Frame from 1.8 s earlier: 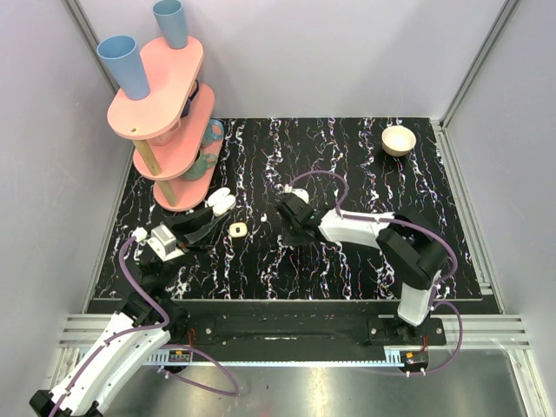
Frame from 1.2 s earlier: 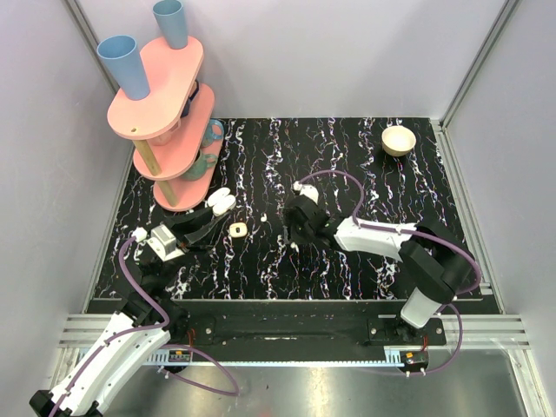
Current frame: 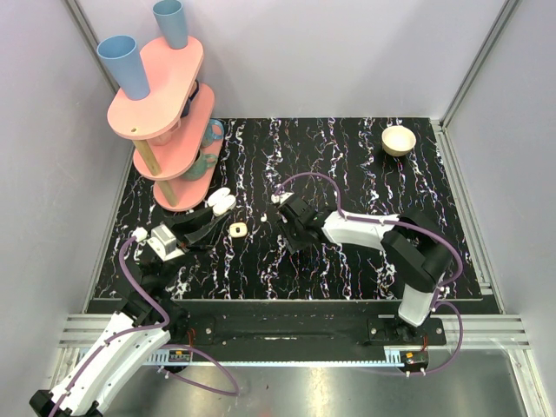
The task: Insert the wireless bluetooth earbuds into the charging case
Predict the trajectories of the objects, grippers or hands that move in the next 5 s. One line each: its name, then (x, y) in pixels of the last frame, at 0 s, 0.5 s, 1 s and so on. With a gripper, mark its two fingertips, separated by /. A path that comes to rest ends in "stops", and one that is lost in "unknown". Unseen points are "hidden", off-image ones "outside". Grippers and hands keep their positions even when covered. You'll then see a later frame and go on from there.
white charging case: (222, 201) (222, 201) (222, 201) (228, 199) (234, 196) (234, 196) stops
white earbud: hidden hidden hidden hidden (261, 177) (249, 184) (242, 189) stops
left gripper: (215, 207)/(228, 214) (215, 206)/(229, 213) (215, 206)/(229, 213) (221, 204)/(235, 211) (227, 202)/(240, 209) stops
right gripper: (290, 252)/(295, 250) (292, 244)/(297, 243) (292, 231)/(297, 231) (276, 206)/(281, 204) (260, 182)/(265, 178) (248, 188)/(253, 184) (241, 193)/(245, 189) (239, 192)/(244, 188) (237, 192)/(242, 187) stops

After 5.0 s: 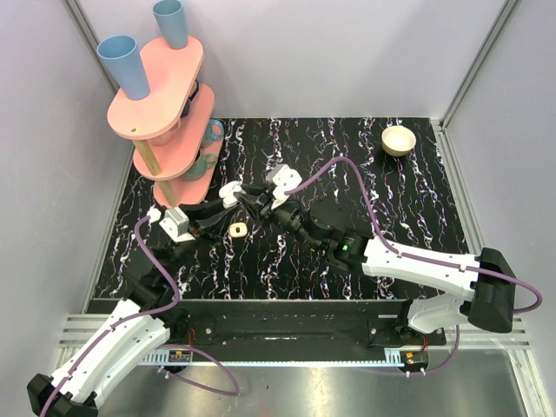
white earbud: (238, 189) (234, 194) (235, 193) (235, 193) hidden hidden (240, 201) hidden hidden hidden hidden
right gripper: (235, 195)/(242, 188) (231, 201)/(237, 192) (232, 199)/(240, 190) (232, 191)/(242, 180) (234, 203)/(240, 194) (236, 206)/(242, 197) (238, 207)/(245, 197) (236, 208)/(242, 199) stops

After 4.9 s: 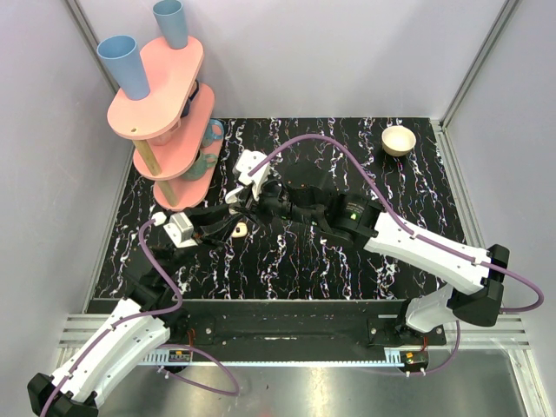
right gripper: (233, 206)/(239, 197) (234, 206)/(239, 197) (234, 205)/(239, 197) (234, 203)/(240, 195) (234, 199)/(240, 191) (236, 192)/(243, 184) (239, 190)/(244, 183) (238, 188)/(244, 181) (234, 189)/(240, 182) stops

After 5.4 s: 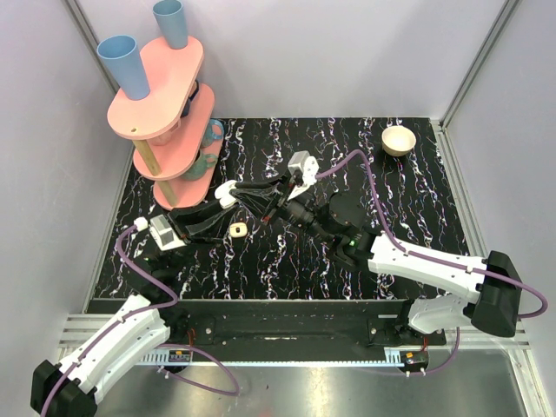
white charging case: (227, 194) (226, 194) (227, 191) (212, 187) (191, 188) (184, 189) stops
white earbud: hidden (220, 213) (231, 249) (221, 246) stops
white earbud: hidden hidden (263, 218) (263, 218) hidden hidden (263, 218) (263, 218) (263, 218) hidden (274, 213)
left gripper: (220, 200)/(236, 207) (220, 200)/(236, 206) (220, 198)/(235, 202) (205, 194)/(219, 197) (185, 197)/(200, 198) (179, 198)/(194, 199) stops
right gripper: (230, 192)/(236, 184) (232, 188)/(237, 184) (253, 196)/(255, 187) (287, 221)/(284, 208) (239, 225)/(249, 224) (237, 223)/(249, 227) (261, 214)/(272, 219) (262, 217)/(271, 219) (266, 221)/(275, 220) (274, 222)/(281, 221) (279, 217)/(286, 216)

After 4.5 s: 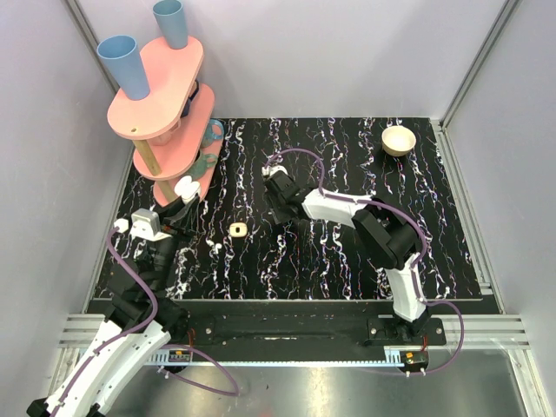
right gripper: (275, 222)/(281, 221) (279, 217)/(287, 215) (278, 219)/(286, 219) (275, 216)/(284, 215) (275, 216)/(284, 215) (275, 216)/(283, 213) (280, 210)/(288, 209) (279, 204)/(288, 204) (273, 203)/(282, 204) (272, 202)/(280, 203) (270, 205)/(278, 206)

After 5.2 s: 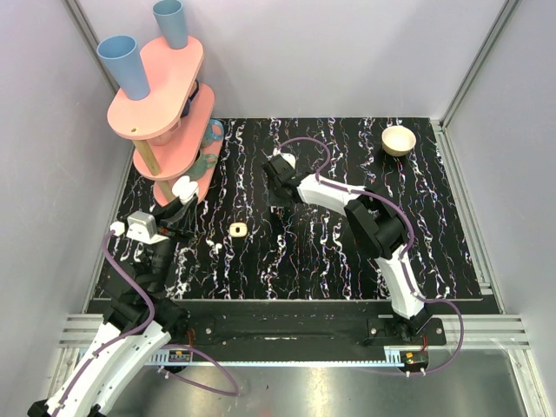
white charging case: (185, 189) (185, 189) (185, 189) (188, 188) (195, 185) (208, 183) (215, 185) stops
white earbud: (272, 208) (272, 208) (272, 208) hidden hidden (257, 163) (236, 171) (224, 177) (218, 181) hidden hidden
left gripper: (179, 198)/(195, 199) (179, 198)/(195, 199) (179, 198)/(195, 199) (181, 197)/(197, 198) (189, 194)/(204, 195) (201, 191)/(216, 192) (208, 193)/(223, 195) stops
right gripper: (270, 205)/(276, 206) (270, 206)/(275, 206) (270, 206)/(275, 206) (274, 205)/(279, 205) (275, 196)/(279, 196) (256, 169)/(260, 164) (234, 175)/(239, 171) (221, 182)/(226, 177) (215, 187)/(221, 181) (212, 189)/(218, 183) (211, 191)/(217, 184)

